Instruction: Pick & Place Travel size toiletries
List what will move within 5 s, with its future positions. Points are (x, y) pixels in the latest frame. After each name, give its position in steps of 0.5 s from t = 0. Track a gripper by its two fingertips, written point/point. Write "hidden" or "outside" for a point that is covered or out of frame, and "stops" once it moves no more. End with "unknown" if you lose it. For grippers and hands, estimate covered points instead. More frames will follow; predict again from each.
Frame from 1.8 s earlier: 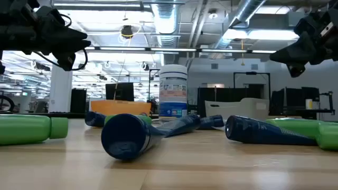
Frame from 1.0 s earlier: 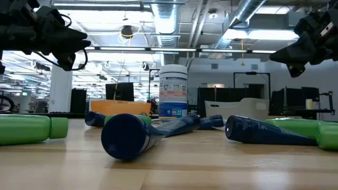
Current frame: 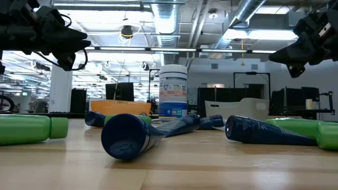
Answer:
green bottle: (128, 122) (128, 122) (128, 122) (128, 122) (128, 122) (128, 122) (128, 122) (128, 122) (122, 122) (117, 122) (112, 116)
robot's left gripper: (90, 43)/(87, 38) (90, 41)/(87, 35) (91, 38)/(88, 32) outside (87, 3)/outside (117, 32)/(113, 20) (136, 77)/(138, 70) (140, 94)/(146, 93) (140, 107)/(149, 110) (130, 120)/(141, 124) (127, 123)/(139, 123)
robot's right gripper: (269, 59)/(269, 59) (269, 58)/(269, 58) (267, 58)/(265, 65) (269, 56)/(265, 66) stops

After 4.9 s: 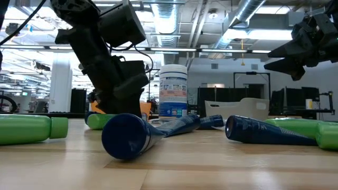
green bottle: (112, 122) (110, 95) (109, 67) hidden hidden hidden hidden hidden hidden hidden hidden
robot's left gripper: (127, 124)/(140, 125) (127, 123)/(134, 123) (133, 97)/(139, 93) (93, 14)/outside outside outside outside outside outside outside outside

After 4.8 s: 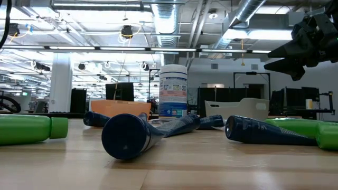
robot's left gripper: outside outside outside outside outside (108, 64)/(109, 48) (67, 109)/(65, 107) (67, 107)/(67, 101) (71, 102)/(75, 94) (73, 103)/(78, 94) (58, 130)/(56, 128)

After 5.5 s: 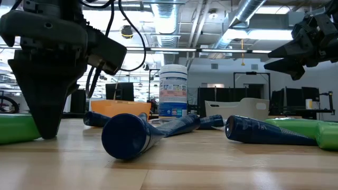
green bottle: (24, 129) (20, 128) (33, 89) (38, 24) hidden hidden hidden hidden hidden hidden hidden
robot's left gripper: (54, 138)/(52, 141) (53, 137)/(52, 138) (91, 94)/(93, 90) (49, 26)/(46, 15) outside outside outside outside outside outside (104, 17)/outside
robot's right gripper: (268, 58)/(265, 68) (268, 58)/(265, 68) (268, 58)/(265, 68) (268, 58)/(265, 68) (268, 58)/(265, 68) (268, 58)/(265, 68) (268, 58)/(265, 68) (268, 58)/(265, 68) (268, 58)/(265, 68) (268, 58)/(265, 68) (276, 57)/(268, 68)

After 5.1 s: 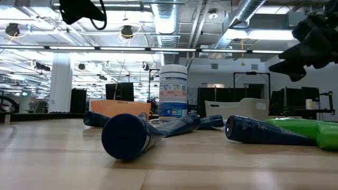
green bottle: hidden hidden hidden hidden hidden hidden hidden hidden hidden (295, 82) (236, 28)
robot's left gripper: (107, 21)/outside (107, 23)/outside (108, 22)/outside (108, 22)/outside (108, 23)/(105, 0) (108, 22)/(106, 0) (108, 22)/(106, 0) (107, 22)/outside (107, 22)/outside (112, 17)/outside (141, 14)/outside
robot's right gripper: (279, 61)/(270, 71) (294, 60)/(280, 70) outside outside outside outside outside outside outside outside (250, 46)/(245, 46)

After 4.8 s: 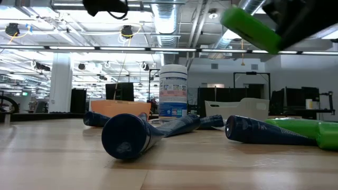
green bottle: (252, 30) (214, 27) (210, 28) (200, 16) (198, 20) (194, 24) (190, 24) (189, 27) (187, 29) (187, 30) (169, 18)
robot's left gripper: (130, 10)/outside (170, 23)/(171, 13) (183, 32)/(185, 24) (186, 22)/(182, 15) (188, 7)/(179, 25) (190, 7)/(180, 30) (192, 12)/(182, 38) (190, 17)/(184, 33) (189, 20)/(185, 31) (185, 24)/(182, 34) (166, 13)/(167, 19)
robot's right gripper: (273, 49)/(265, 49) (232, 47)/(228, 46) (228, 49)/(225, 48) (218, 38)/(215, 37) (216, 43)/(213, 42) (212, 44)/(208, 44) (208, 46)/(205, 46) (207, 48)/(204, 48) (207, 47)/(204, 48) (215, 44)/(205, 45) (230, 47)/(220, 49)

